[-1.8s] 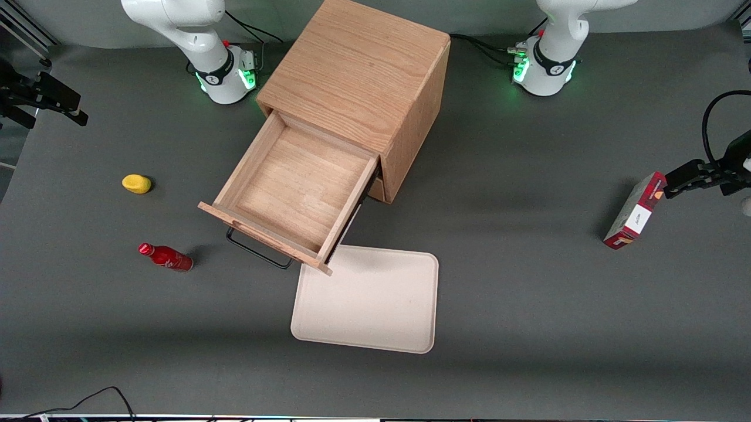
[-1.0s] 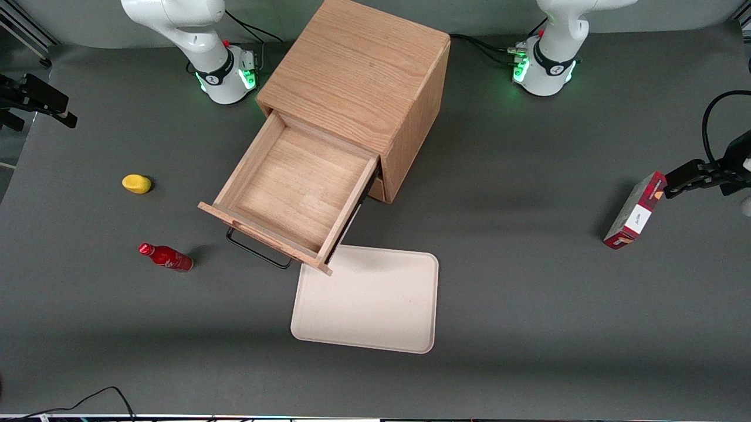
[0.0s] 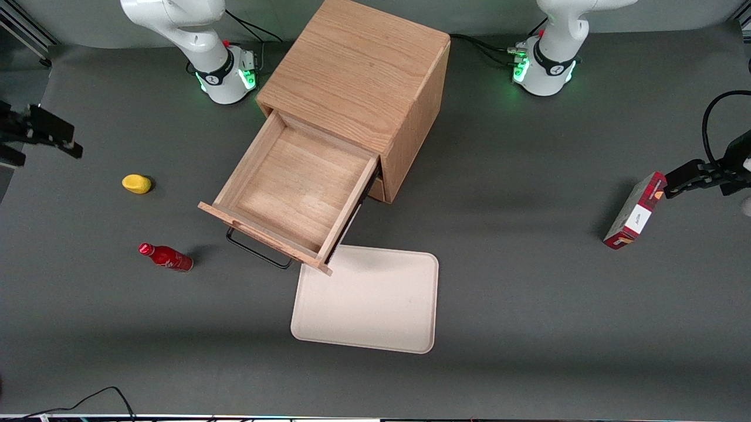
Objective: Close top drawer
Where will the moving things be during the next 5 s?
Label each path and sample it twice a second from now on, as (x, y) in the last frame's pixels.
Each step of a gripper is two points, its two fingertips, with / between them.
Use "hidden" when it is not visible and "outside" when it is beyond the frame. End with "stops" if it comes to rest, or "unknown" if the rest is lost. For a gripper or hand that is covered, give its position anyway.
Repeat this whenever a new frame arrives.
gripper: (29, 161)/(81, 154) (61, 207)/(112, 194) (84, 213)/(130, 183) (157, 232)/(184, 189) (158, 235)/(184, 192) (188, 251)/(208, 212) (203, 257)/(220, 220) (217, 266)/(235, 232) (224, 274)/(245, 243) (234, 275)/(254, 244) (244, 275)/(263, 246)

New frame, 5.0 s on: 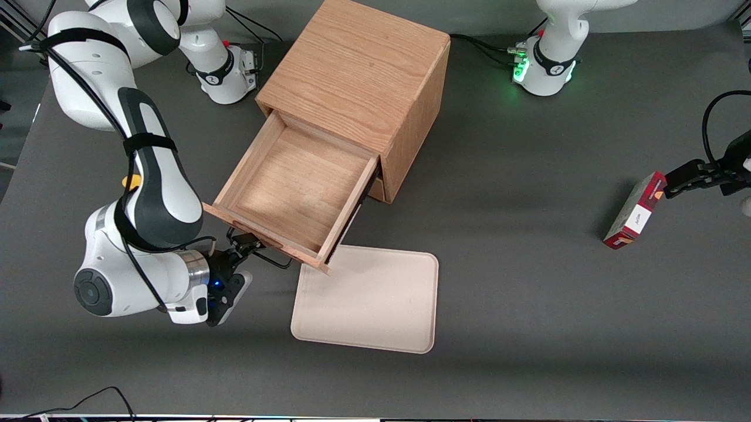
wooden top drawer: (293, 191) (299, 181) (304, 172) (312, 156) (323, 136) (331, 120) (336, 110) (341, 100) stops
gripper: (244, 275)/(263, 246) (245, 268)/(264, 240) (253, 254)/(273, 226) (262, 234)/(282, 207) (276, 211)/(295, 184) (283, 193)/(302, 167) (295, 176)/(316, 150) (301, 171)/(323, 146) (301, 170)/(323, 145) (274, 156)/(299, 124) (150, 83)/(200, 62)

